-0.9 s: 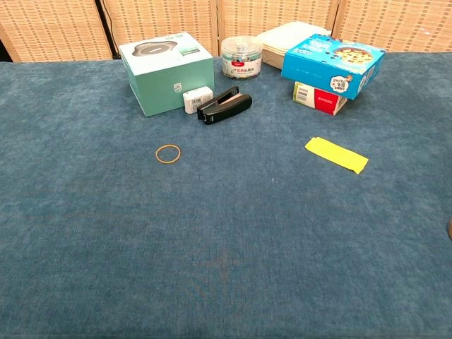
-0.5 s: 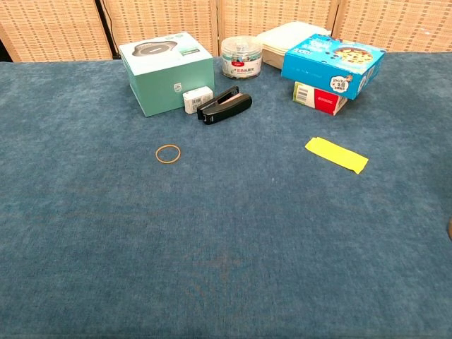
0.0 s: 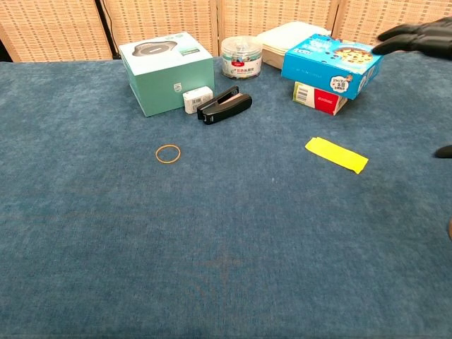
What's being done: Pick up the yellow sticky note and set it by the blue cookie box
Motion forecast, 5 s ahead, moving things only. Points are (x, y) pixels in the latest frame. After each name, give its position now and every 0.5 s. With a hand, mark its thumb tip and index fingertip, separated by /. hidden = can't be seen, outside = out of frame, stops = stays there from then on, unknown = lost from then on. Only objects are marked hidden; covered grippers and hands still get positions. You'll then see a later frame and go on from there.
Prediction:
yellow sticky note: (337, 155) (337, 155) (337, 155) (337, 155) (337, 155) (336, 152) (335, 152) (334, 151) (335, 150) (335, 150) (331, 142)
five-fingered robot hand: (435, 154)/(373, 51) (383, 163)/(320, 99) (367, 177)/(310, 119) (357, 178)/(303, 122) (351, 176)/(303, 125) (350, 172)/(309, 129) (348, 169)/(324, 141) (346, 162)/(336, 149) (345, 159)/(344, 152) (345, 159)/(347, 153) (339, 147)/(341, 141)

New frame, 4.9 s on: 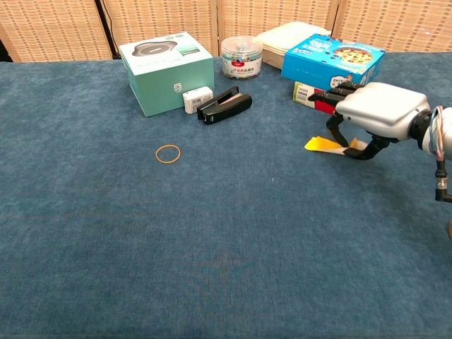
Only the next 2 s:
yellow sticky note: (335, 146) (316, 125) (315, 91) (346, 62) (370, 66)
five-fingered robot hand: (345, 152)/(347, 146) (317, 127)/(320, 122) (311, 91)/(315, 85) (346, 56)/(346, 31) (374, 54)/(367, 0)

